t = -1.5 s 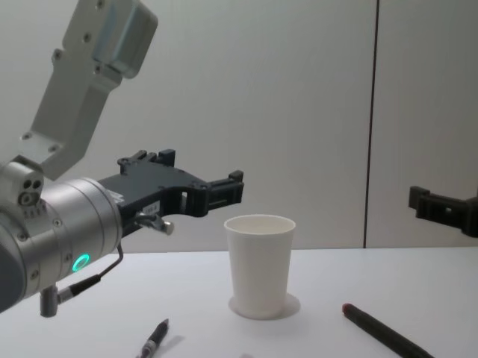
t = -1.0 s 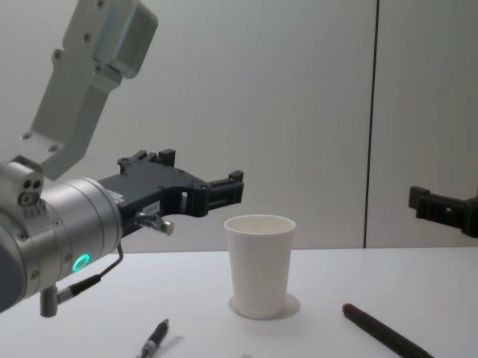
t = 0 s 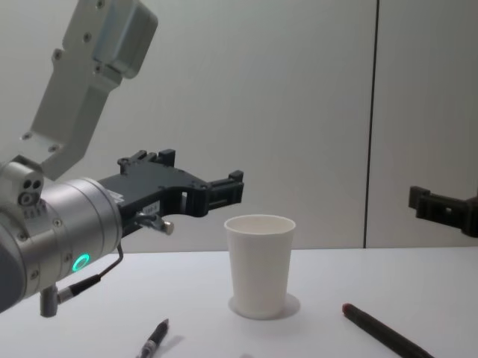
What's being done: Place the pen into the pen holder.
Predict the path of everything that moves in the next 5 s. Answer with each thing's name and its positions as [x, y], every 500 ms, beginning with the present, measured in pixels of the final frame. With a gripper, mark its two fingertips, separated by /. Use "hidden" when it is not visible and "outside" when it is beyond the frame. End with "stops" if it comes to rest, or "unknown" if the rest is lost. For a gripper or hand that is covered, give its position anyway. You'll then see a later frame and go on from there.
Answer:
black marker with red ends: [391, 337] [391, 337] [391, 337] [391, 337] [391, 337] [391, 337] [391, 337] [391, 337] [393, 338] [395, 332] [397, 311]
right gripper: [415, 197]/[477, 183] [409, 206]/[475, 194] [404, 214]/[473, 205] [393, 225]/[463, 217] [364, 242]/[429, 238] [336, 265]/[399, 265] [328, 290]/[389, 290] [339, 307]/[397, 305] [355, 313]/[379, 310] [359, 305]/[368, 301] [359, 281]/[368, 277]

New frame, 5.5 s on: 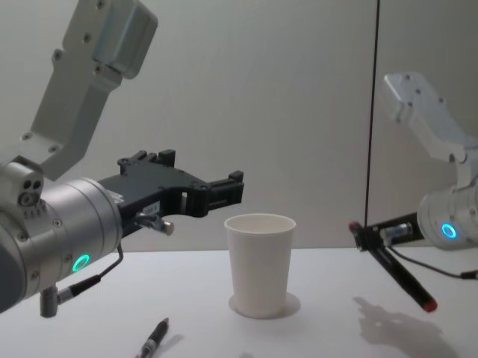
black marker with red ends: [393, 266] [388, 220] [370, 175] [338, 149] [301, 146] [270, 145] [261, 152] [252, 158] [251, 196] [250, 234] [249, 249]
right gripper: [356, 238]/[366, 233] [353, 192]/[364, 187] [338, 147]/[351, 141] [309, 122]/[323, 115] [273, 120]/[287, 112] [240, 119]/[255, 111] [233, 127]/[247, 119] [224, 133]/[238, 125] [215, 136]/[245, 119] [206, 138]/[252, 113] [229, 137]/[284, 110]

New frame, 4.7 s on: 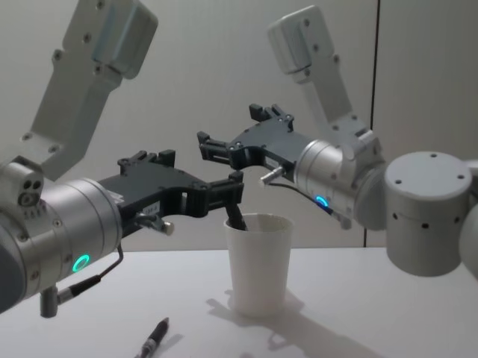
left gripper: [169, 157]/[238, 179] [169, 157]/[238, 179] [169, 157]/[238, 179] [169, 157]/[238, 179] [169, 157]/[238, 179] [164, 174]/[231, 196] [158, 195]/[223, 218] [140, 232]/[203, 251] [125, 268]/[187, 284] [114, 295]/[176, 312] [104, 321]/[167, 337]
right gripper: [202, 139]/[255, 111] [247, 136]/[304, 109] [291, 132]/[354, 108] [338, 147]/[406, 127] [366, 168]/[439, 151] [375, 176]/[450, 160] [382, 182]/[457, 166] stops

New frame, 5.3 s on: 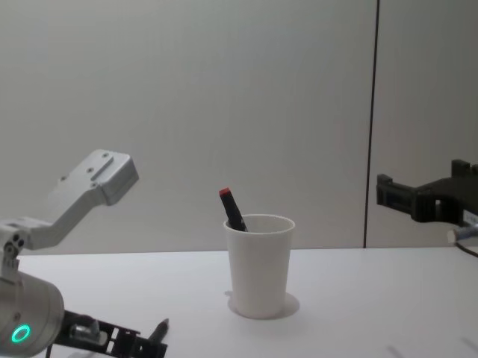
black pen with silver tip: [146, 353] [146, 353] [146, 353] [146, 353] [143, 349] [136, 330] [136, 281] [144, 225] [158, 174] [195, 141] [237, 116]
left gripper: [99, 336]/[161, 353] [104, 345]/[162, 357] [123, 354]/[157, 357] [140, 357]/[153, 357] [138, 351]/[149, 355] [134, 327]/[142, 331] [134, 276]/[143, 280] [137, 222]/[149, 225] [146, 171]/[161, 174] [179, 141]/[195, 145] [216, 122]/[231, 127]

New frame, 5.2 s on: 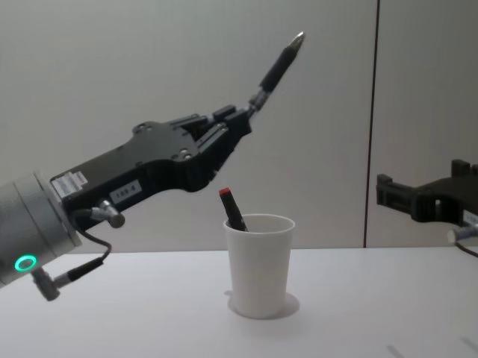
black pen with silver tip: [255, 106] [271, 103] [281, 101] stops
left gripper: [232, 115]/[246, 121] [249, 111]/[263, 118] [258, 108]/[272, 116] stops
right gripper: [382, 183]/[458, 167] [382, 183]/[458, 167] [377, 182]/[450, 167] [354, 177]/[425, 162] [325, 158]/[391, 144] [310, 134]/[371, 123] [314, 112]/[374, 105] [319, 89]/[376, 87] [310, 63]/[365, 71] [285, 59]/[338, 74] [261, 65]/[312, 82]

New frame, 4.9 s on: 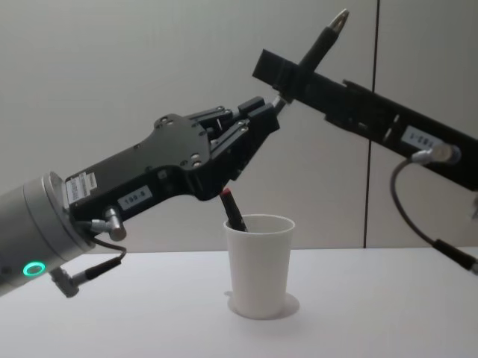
black pen with silver tip: [283, 100] [286, 99] [288, 98] [294, 96] [296, 94] [297, 93] [307, 93] [326, 100] [347, 112] [337, 125] [320, 132]
left gripper: [261, 107]/[274, 116] [261, 107]/[274, 116] [261, 107]/[275, 116] [261, 107]/[275, 116] [261, 105]/[280, 118] [255, 100]/[291, 126] [250, 97]/[296, 131] stops
right gripper: [260, 64]/[314, 82] [266, 67]/[304, 80] [273, 70]/[293, 77] [277, 68]/[296, 75] [279, 67]/[297, 74] [279, 65]/[298, 73] [290, 66]/[308, 73] [310, 78]/[327, 81] [330, 95]/[348, 95] [322, 111]/[340, 110] [305, 121]/[324, 119]

